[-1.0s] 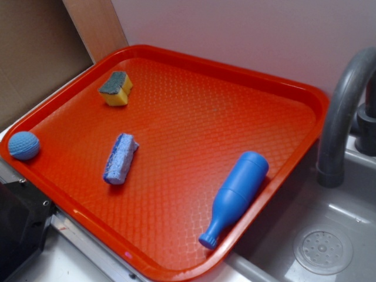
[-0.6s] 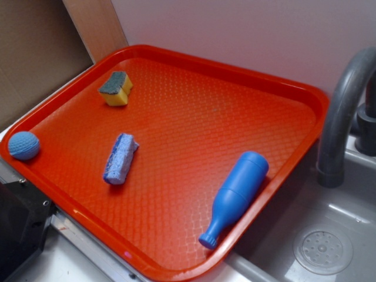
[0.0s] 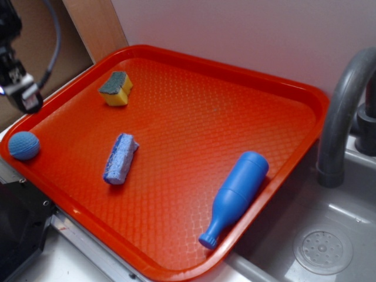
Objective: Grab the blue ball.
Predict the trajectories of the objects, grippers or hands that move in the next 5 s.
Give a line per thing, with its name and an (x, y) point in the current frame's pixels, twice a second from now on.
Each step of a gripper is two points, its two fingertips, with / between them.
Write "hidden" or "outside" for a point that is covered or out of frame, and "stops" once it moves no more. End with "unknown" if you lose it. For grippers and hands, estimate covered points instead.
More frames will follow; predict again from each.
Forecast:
blue dimpled ball: (24, 146) (24, 146) (24, 146) (24, 147) (24, 147) (28, 149) (32, 152) (32, 152) (32, 152) (35, 155) (38, 157)
robot's right gripper: (9, 88)/(33, 101) (17, 133)/(37, 155) (18, 137)/(37, 160) (22, 142)/(33, 156) (24, 143)/(34, 155) (51, 101)/(59, 107) outside outside outside/(16, 129) (26, 141)/(46, 162) (31, 148)/(49, 162)

